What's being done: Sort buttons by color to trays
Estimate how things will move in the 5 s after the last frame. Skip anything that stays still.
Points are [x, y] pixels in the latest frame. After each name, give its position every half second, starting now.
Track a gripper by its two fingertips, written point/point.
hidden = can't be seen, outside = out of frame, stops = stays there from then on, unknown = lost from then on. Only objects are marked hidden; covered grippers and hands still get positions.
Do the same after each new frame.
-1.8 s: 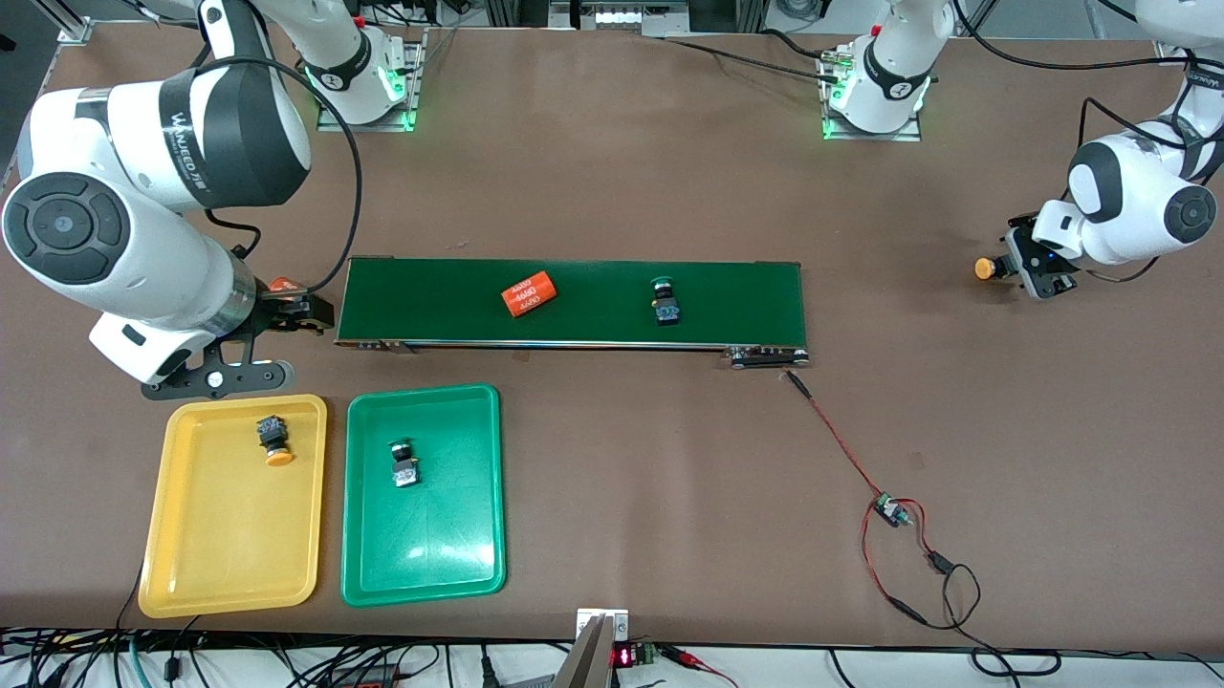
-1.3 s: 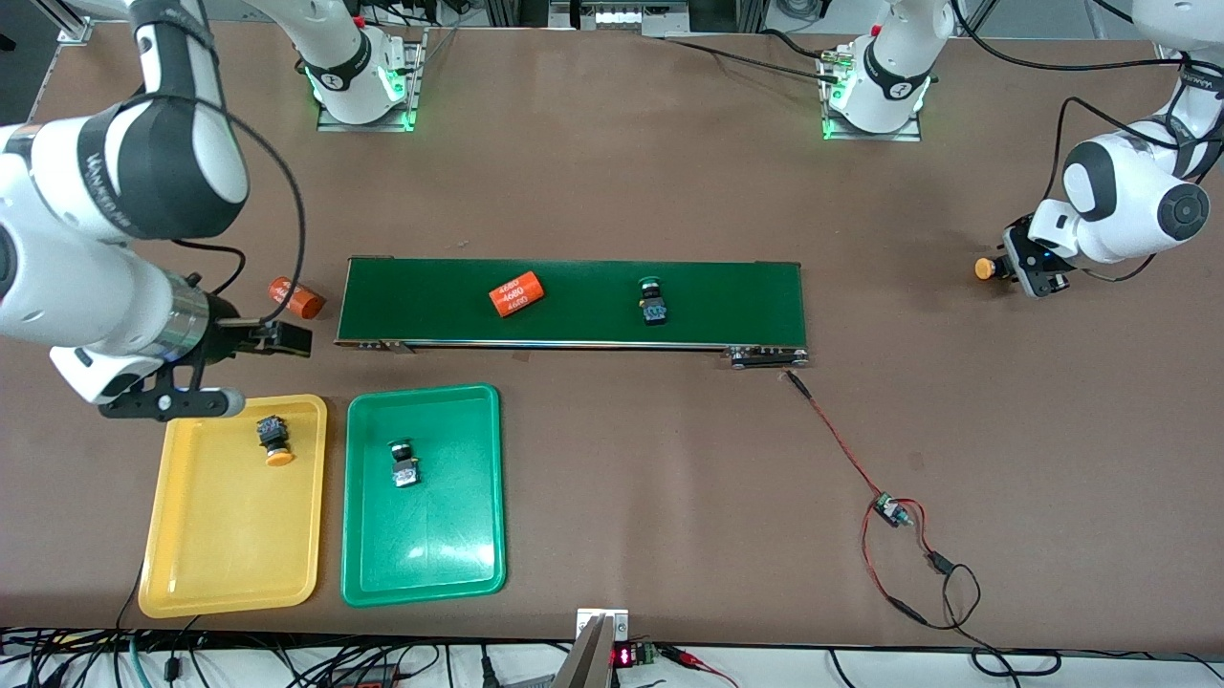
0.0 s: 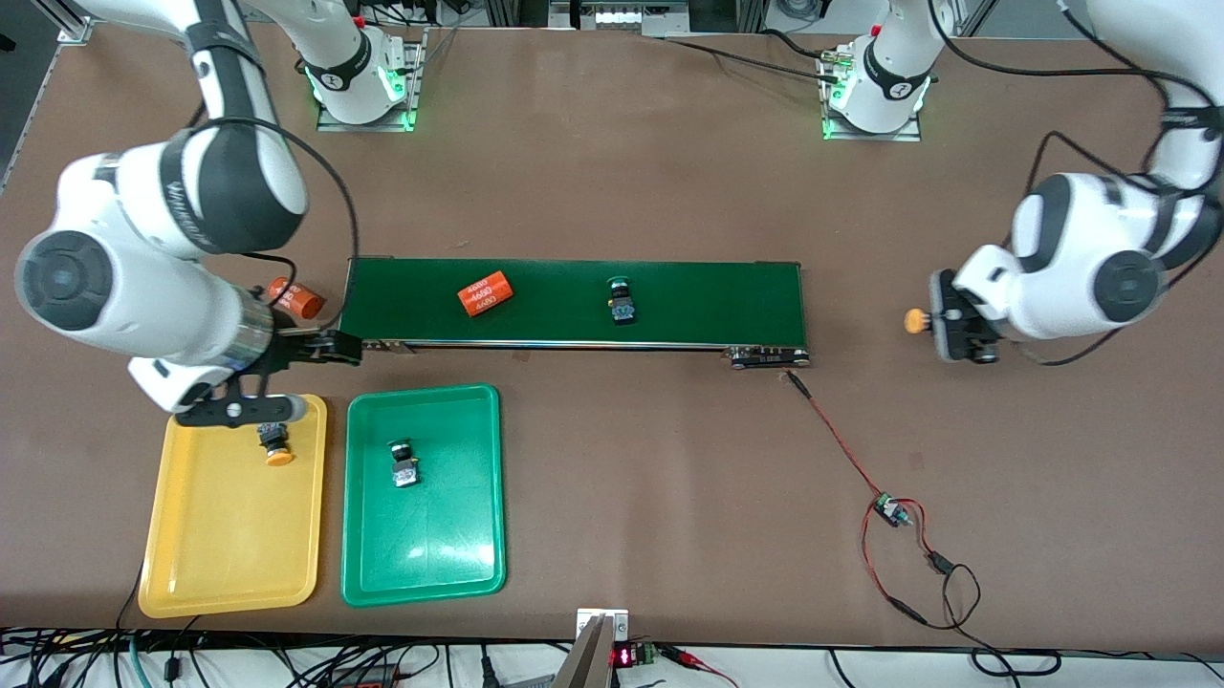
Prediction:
orange cylinder: [484, 294] [471, 294] [462, 294] [447, 294] [435, 294] [423, 294] [411, 296] [399, 299] [388, 302] [376, 301] [363, 300]
green push button: [622, 302] [609, 300] [597, 300] [583, 300] hidden hidden hidden hidden hidden hidden hidden
yellow push button: [930, 321] [798, 306] [760, 308] [747, 308] [734, 308] [721, 308] [709, 308] [696, 308] [684, 308] [672, 308] [660, 308]
robot's left gripper: [944, 310]/[947, 335] [813, 292]/[817, 316] [770, 293]/[776, 320] [793, 272]/[810, 325] [895, 290]/[943, 336] [992, 282]/[1069, 295] [1017, 259]/[1098, 263] [1006, 255]/[1084, 260] [1000, 251]/[1076, 256] stops
robot's right gripper: [289, 362]/[354, 359] [343, 363]/[405, 363] [445, 336]/[504, 338] [507, 318]/[563, 324] [526, 309]/[580, 313] [524, 312]/[574, 315] [540, 315]/[563, 317] [532, 326]/[555, 329] [470, 378]/[494, 382] [461, 425]/[485, 427] [441, 457]/[465, 456]

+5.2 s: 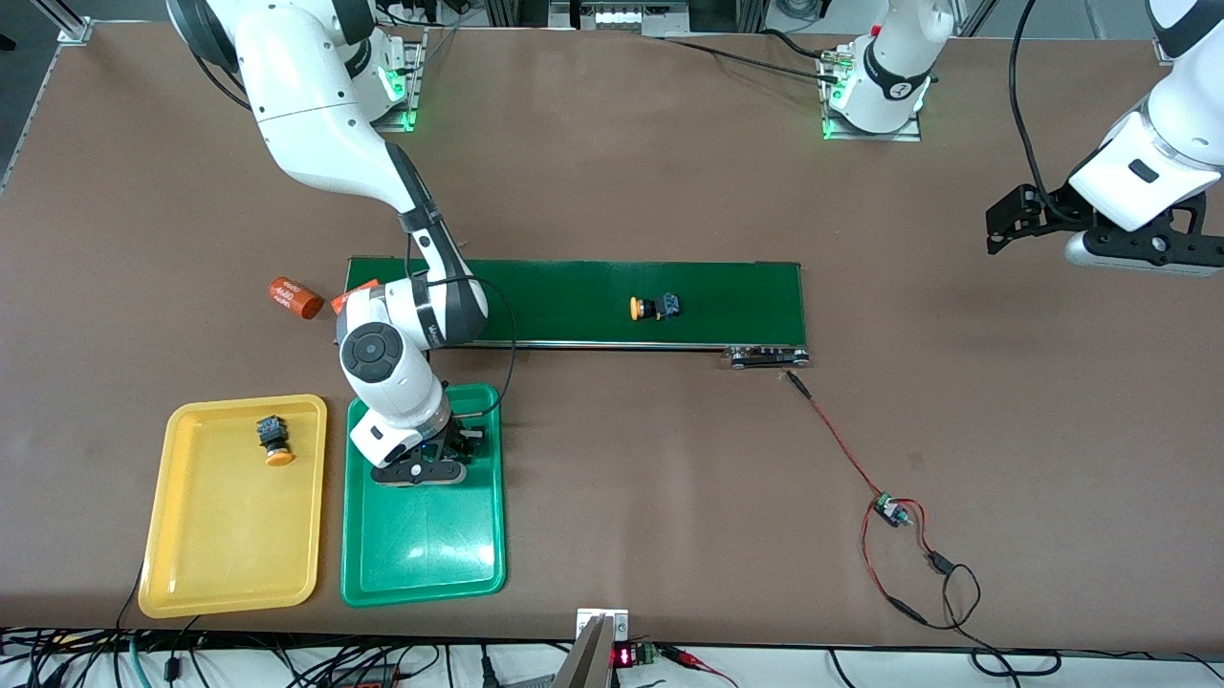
orange cylinder: [358, 300] [344, 302] [330, 305] [313, 326] [321, 358] [329, 371] stops
yellow push button: [654, 308] [643, 307] [631, 306] [619, 306] [607, 306] hidden hidden hidden hidden [547, 308] [549, 304]
robot's right gripper: [441, 460]/[464, 459] [424, 460]/[474, 459] [444, 415]/[499, 413] [495, 369]/[550, 363] [503, 352]/[554, 326] [541, 333]/[574, 289] [539, 335]/[561, 286] [552, 329]/[571, 281] [548, 333]/[567, 287] [547, 326]/[557, 303] [545, 322]/[556, 298]

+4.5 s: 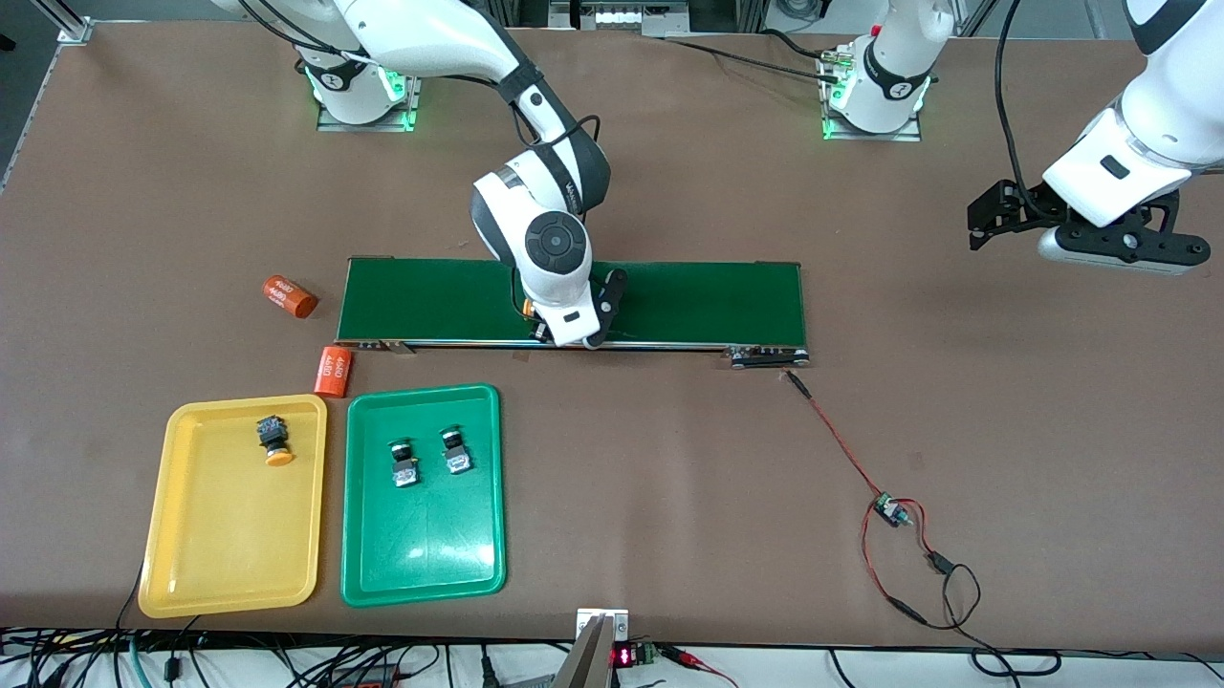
yellow push button: [547, 308] [549, 304] hidden hidden hidden hidden hidden hidden [228, 476] stops
robot's right gripper: [547, 326]/[557, 303] [545, 322]/[556, 298] [449, 360]/[469, 336] [275, 413]/[302, 396] [222, 447]/[251, 433] [187, 465]/[217, 452] [210, 500]/[239, 487] [228, 495]/[256, 481] [216, 484]/[244, 471] [193, 474]/[246, 450] [168, 443]/[224, 421]

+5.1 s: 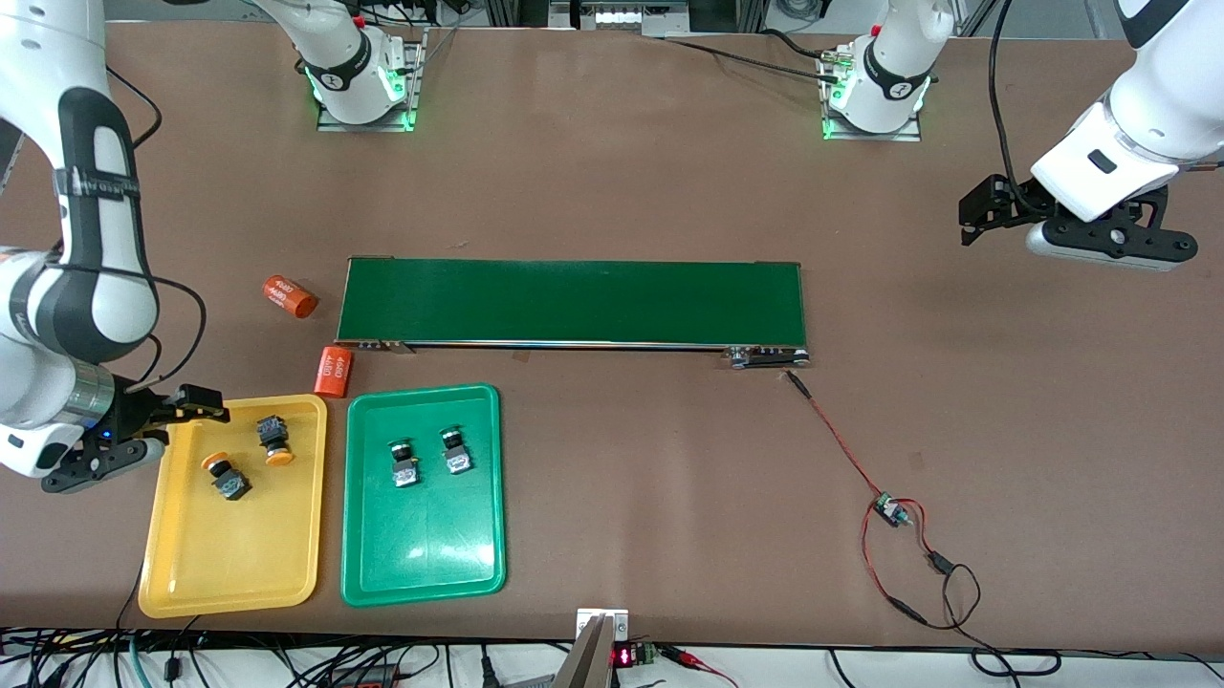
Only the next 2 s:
robot's right gripper: [168, 437]/[224, 416] [186, 376]/[247, 363] [101, 270]/[174, 268] [65, 247]/[143, 251] [61, 241]/[139, 244]

